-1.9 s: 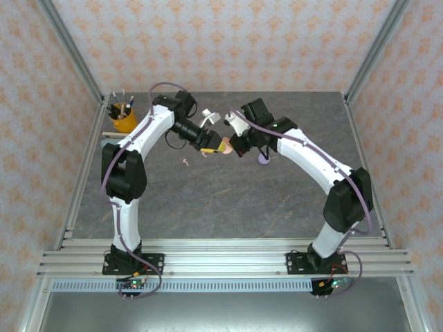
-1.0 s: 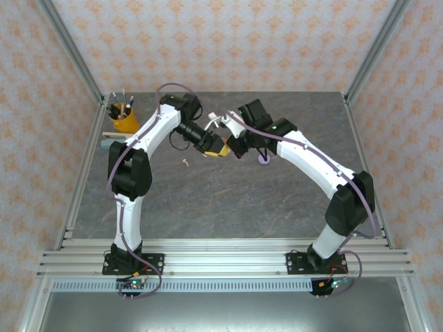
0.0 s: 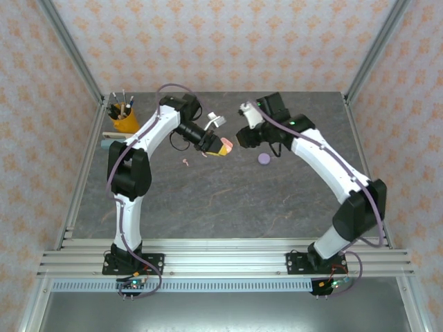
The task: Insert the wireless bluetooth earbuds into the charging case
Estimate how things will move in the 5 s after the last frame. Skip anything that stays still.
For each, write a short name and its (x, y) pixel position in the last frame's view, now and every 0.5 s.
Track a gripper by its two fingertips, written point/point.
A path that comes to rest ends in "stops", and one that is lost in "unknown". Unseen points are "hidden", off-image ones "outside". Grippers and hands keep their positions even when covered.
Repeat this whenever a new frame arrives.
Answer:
pink charging case: (226, 145) (212, 141) (197, 137) (183, 132) (167, 122) (164, 119) (161, 116) (159, 115) (157, 115) (158, 117) (159, 119)
robot's left gripper: (224, 155)/(225, 154) (214, 145)/(216, 146) (192, 141)/(196, 143) (187, 134)/(191, 136) (172, 125)/(176, 126) (166, 119)/(171, 120) (166, 119)/(170, 120) (164, 118)/(169, 119) (162, 118)/(167, 119) (162, 120)/(167, 120) (163, 123)/(168, 123)
robot's right gripper: (239, 138)/(247, 134) (255, 138)/(265, 138) (246, 144)/(255, 147) (211, 147)/(219, 148) (187, 150)/(194, 150) (184, 159)/(191, 158) (183, 161)/(190, 159) (181, 164)/(188, 161) (184, 162)/(188, 161) (190, 163)/(191, 162) (217, 180)/(218, 180)

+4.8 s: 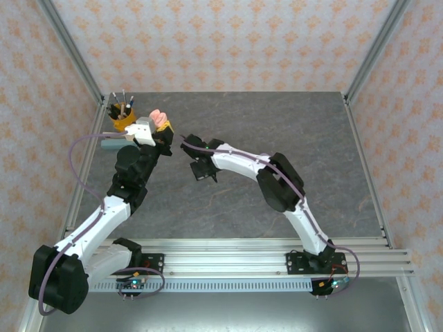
pink charging case: (159, 118) (160, 119) (161, 120) (161, 120) (162, 121) (172, 125) (189, 130) (210, 135) (219, 127) (221, 124) (222, 124)
robot's left gripper: (163, 122)/(167, 122) (165, 124)/(169, 124) (165, 124)/(170, 125) (165, 124)/(170, 124) (167, 124)/(171, 125) (176, 129)/(180, 130) (191, 141)/(194, 142) (213, 143)/(216, 146) (224, 130)/(227, 133) (226, 127)/(229, 130) (228, 128)/(231, 131)
robot's right gripper: (205, 172)/(205, 172) (222, 186)/(226, 185) (221, 186)/(227, 184) (222, 186)/(226, 184) (226, 183)/(228, 182) (229, 165)/(231, 164) (232, 143)/(235, 142) (228, 125)/(231, 124) (224, 116)/(227, 116) (223, 118)/(226, 118) (226, 114)/(229, 114)

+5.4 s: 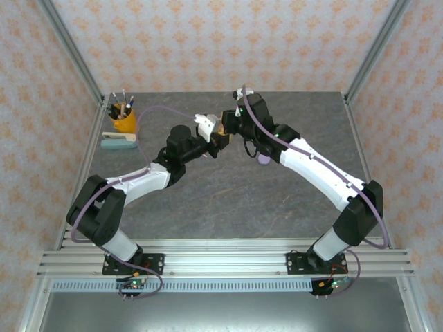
pink charging case: (222, 123) (223, 123) (223, 123) (224, 122) (224, 122) (225, 122) (213, 117) (180, 112) (169, 116) stops
pink earbud: hidden hidden hidden hidden hidden (224, 124) (211, 120) (179, 114) (169, 118) stops
robot's left gripper: (228, 129)/(231, 131) (228, 130)/(231, 133) (228, 129)/(231, 132) (228, 129)/(231, 131) (228, 129)/(231, 131) (228, 128)/(231, 130) (215, 122)/(219, 124) (181, 116)/(185, 117) (173, 119)/(177, 120) stops
robot's right gripper: (225, 115)/(228, 115) (227, 118)/(229, 118) (227, 119)/(229, 119) (224, 122)/(226, 122) (224, 124)/(229, 123) (228, 119)/(239, 119) (242, 110)/(254, 113) (219, 147)/(231, 149) (201, 151)/(212, 151) (200, 153)/(210, 153) (198, 154)/(207, 152)

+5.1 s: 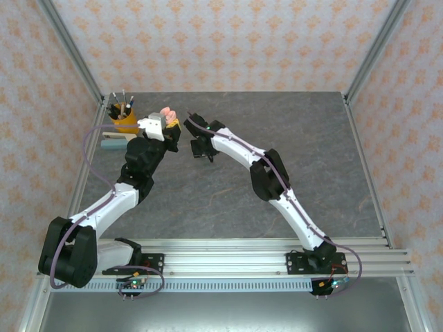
pink charging case: (168, 116) (168, 116) (168, 116) (176, 122) (194, 132) (212, 137) (227, 125) (230, 121) (232, 118) stops
pink earbud: (168, 118) (168, 118) (168, 119) (176, 124) (193, 133) (211, 138) (225, 127) (229, 123) (231, 120) stops
robot's left gripper: (172, 120)/(176, 120) (172, 120)/(176, 120) (172, 120)/(176, 121) (174, 123)/(178, 124) (190, 133)/(193, 135) (215, 143)/(218, 145) (233, 129)/(235, 131) (237, 125)/(240, 128) (237, 123)/(240, 125) stops
robot's right gripper: (198, 154)/(207, 153) (200, 154)/(207, 153) (202, 154)/(205, 153) (220, 160)/(222, 160) (233, 153)/(235, 153) (241, 129)/(244, 129) (241, 110)/(244, 110) (238, 105)/(241, 106) stops

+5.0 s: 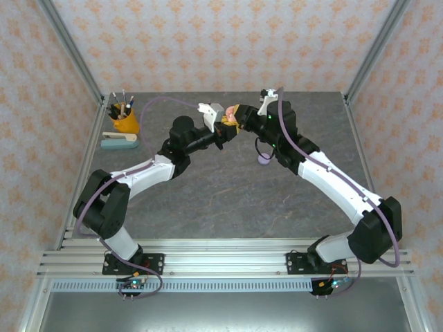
pink charging case: (232, 114) (233, 114) (231, 113) (230, 113) (232, 117) (234, 123) (235, 131) (232, 141) (227, 153) (224, 161) (224, 160)
robot's left gripper: (237, 120)/(240, 122) (236, 120)/(239, 122) (235, 119)/(238, 122) (235, 120)/(238, 122) (236, 122)/(238, 124) (237, 130)/(239, 132) (234, 130)/(237, 132) (232, 161)/(235, 161) (225, 170)/(230, 169) (189, 157)/(203, 153) (143, 146)/(164, 146)
robot's right gripper: (237, 108)/(239, 109) (239, 111)/(241, 112) (236, 111)/(239, 111) (231, 107)/(242, 110) (242, 92)/(253, 96) (234, 112)/(239, 113) (247, 126)/(252, 127) (274, 145)/(280, 148) (279, 142)/(287, 147) (287, 135)/(310, 149) (320, 150)/(344, 163)

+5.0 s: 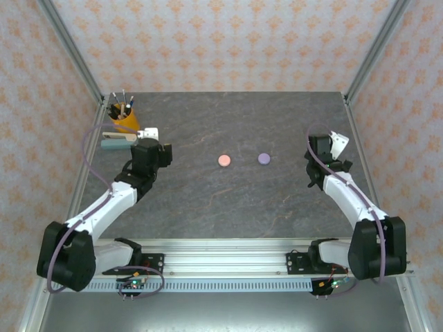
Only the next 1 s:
robot's left gripper: (143, 146)/(164, 146) (135, 147)/(156, 146) (138, 158)/(158, 158)
robot's right gripper: (320, 150)/(343, 162) (311, 154)/(334, 163) (305, 152)/(328, 160)

